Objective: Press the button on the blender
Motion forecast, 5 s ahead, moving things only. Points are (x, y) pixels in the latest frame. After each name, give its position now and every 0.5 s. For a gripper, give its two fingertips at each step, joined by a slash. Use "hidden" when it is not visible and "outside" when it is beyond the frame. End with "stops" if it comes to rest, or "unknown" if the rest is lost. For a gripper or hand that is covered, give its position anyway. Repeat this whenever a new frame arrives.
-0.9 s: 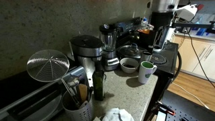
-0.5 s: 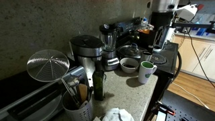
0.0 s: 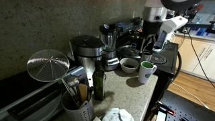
gripper: (150, 49)/(141, 55) (136, 54)/(126, 58) (124, 57)/(118, 59) (119, 58)/(118, 59) (121, 58)/(121, 58) (121, 60)/(120, 60) (119, 61)/(119, 61) stops

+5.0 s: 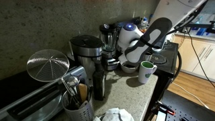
gripper: (118, 60)/(118, 61) (119, 59)/(119, 59) (119, 59)/(119, 59) (118, 59)/(118, 60) (118, 60)/(118, 60) (115, 61)/(115, 61) (115, 61)/(115, 61) (115, 61)/(115, 61) (117, 59)/(117, 59) (123, 57)/(123, 57) (130, 54)/(130, 54)

